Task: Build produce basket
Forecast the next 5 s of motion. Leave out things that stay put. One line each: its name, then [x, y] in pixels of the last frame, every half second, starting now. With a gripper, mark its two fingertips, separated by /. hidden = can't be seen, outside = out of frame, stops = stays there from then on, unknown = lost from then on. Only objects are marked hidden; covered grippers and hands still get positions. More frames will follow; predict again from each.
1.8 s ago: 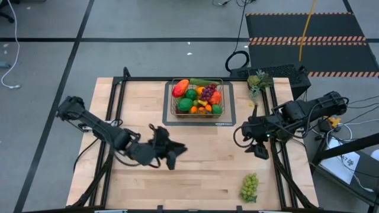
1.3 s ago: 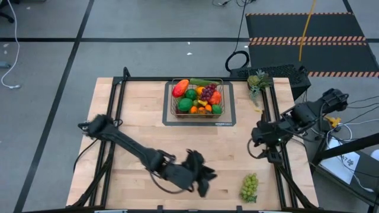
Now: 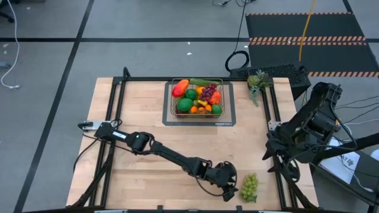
green grape bunch: [249, 188] [249, 188] [249, 188] [249, 188] [250, 189] [246, 189] [244, 189] [244, 189] [244, 189] [244, 189] [238, 183]
robot's left gripper: [235, 183]/[238, 191] [235, 186]/[237, 192] [238, 185]/[241, 192] [239, 185]/[241, 191] [239, 187]/[241, 193] [233, 194]/[236, 200] [230, 190]/[233, 197] [231, 180]/[233, 187] [236, 182]/[237, 188] [235, 185]/[236, 188] [237, 186]/[237, 186]
robot's right gripper: [268, 172]/[264, 161] [266, 170]/[262, 159] [264, 168]/[260, 157] [258, 194]/[257, 190] [262, 193]/[262, 193] [252, 196]/[252, 196] stops

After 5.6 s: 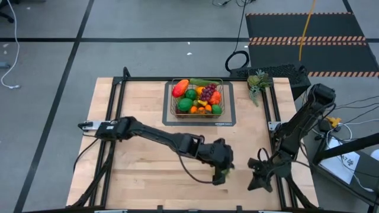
green grape bunch: [225, 168] [227, 156] [203, 132] [189, 111] [201, 100] [192, 91] [172, 104] [152, 108] [161, 93] [170, 79] [171, 70]
robot's left gripper: [234, 168]/[234, 168] [226, 151]/[226, 151] [210, 122]/[210, 122] [194, 97]/[194, 97] [192, 86]/[192, 86] [184, 80]/[184, 80] [155, 88]/[155, 89] [153, 91]/[153, 91] [156, 87]/[156, 87] [164, 63]/[164, 64] [169, 44]/[169, 45]
robot's right gripper: [249, 191]/[249, 191] [235, 172]/[235, 172] [235, 158]/[235, 158] [248, 155]/[248, 155] [251, 147]/[251, 147] [247, 126]/[247, 126] [246, 125]/[246, 125] [244, 123]/[244, 123] [244, 123]/[244, 123] [245, 122]/[245, 122] [245, 119]/[245, 119]

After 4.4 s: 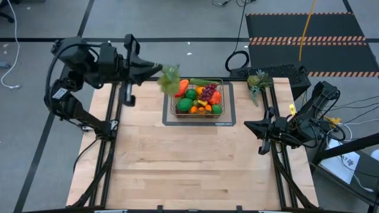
green grape bunch: [169, 80] [171, 71] [172, 62] [179, 70] [189, 88] [193, 98] [194, 103] stops
robot's left gripper: [162, 68]/[162, 69] [168, 47]/[168, 47] [171, 40]/[172, 40] [188, 59]/[189, 59] [193, 85]/[193, 85] [197, 90]/[197, 90] [194, 89]/[194, 89] [197, 87]/[198, 88] [196, 81]/[197, 82] [185, 75]/[190, 79] [192, 96]/[195, 100]
robot's right gripper: [244, 122]/[244, 122] [245, 119]/[245, 119] [244, 119]/[244, 119] [246, 116]/[246, 116] [249, 113]/[249, 113] [251, 110]/[251, 110] stops

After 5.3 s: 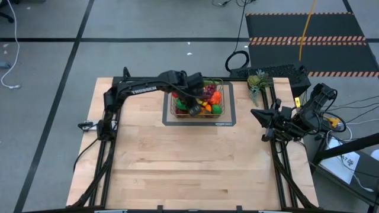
robot's left gripper: [193, 106]/[194, 107] [193, 99]/[193, 99] [193, 88]/[193, 88] [198, 80]/[198, 81] [179, 84]/[179, 85] [172, 109]/[172, 110] [175, 121]/[175, 122] [175, 124]/[176, 125] [179, 124]/[180, 126] [180, 123]/[181, 125] [176, 120]/[176, 121]
robot's right gripper: [251, 111]/[251, 111] [250, 111]/[250, 111] [249, 113]/[249, 113] [248, 114]/[248, 114] [242, 128]/[242, 128] [243, 133]/[243, 133] [250, 144]/[250, 144] [249, 156]/[249, 156] [246, 152]/[246, 152] [244, 142]/[244, 142] [237, 134]/[237, 134]

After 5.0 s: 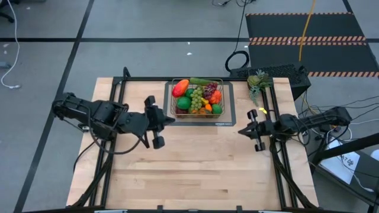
robot's left gripper: [176, 120]/[176, 121] [171, 115]/[171, 115] [167, 118]/[167, 118] [161, 119]/[161, 120] [159, 117]/[159, 118] [159, 117]/[159, 118] [159, 117]/[159, 118] [159, 117]/[159, 118] [160, 123]/[160, 123] [152, 130]/[152, 130] [147, 129]/[147, 129]
robot's right gripper: [237, 134]/[237, 134] [236, 131]/[236, 131] [235, 130]/[235, 130] [236, 130]/[236, 130] [240, 129]/[240, 129] [244, 128]/[244, 128] [241, 123]/[241, 123] [236, 127]/[236, 127] stops

